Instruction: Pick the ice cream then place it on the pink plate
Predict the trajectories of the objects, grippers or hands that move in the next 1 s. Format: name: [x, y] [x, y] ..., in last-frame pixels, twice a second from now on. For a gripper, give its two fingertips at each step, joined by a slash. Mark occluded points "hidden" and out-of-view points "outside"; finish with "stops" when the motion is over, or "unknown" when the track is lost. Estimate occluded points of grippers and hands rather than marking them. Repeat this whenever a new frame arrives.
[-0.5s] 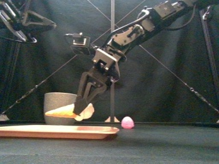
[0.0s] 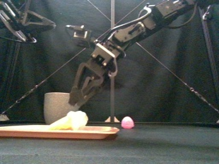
right gripper: [71, 105]/[76, 109] [109, 28]/[108, 42] [163, 17]/[164, 19]

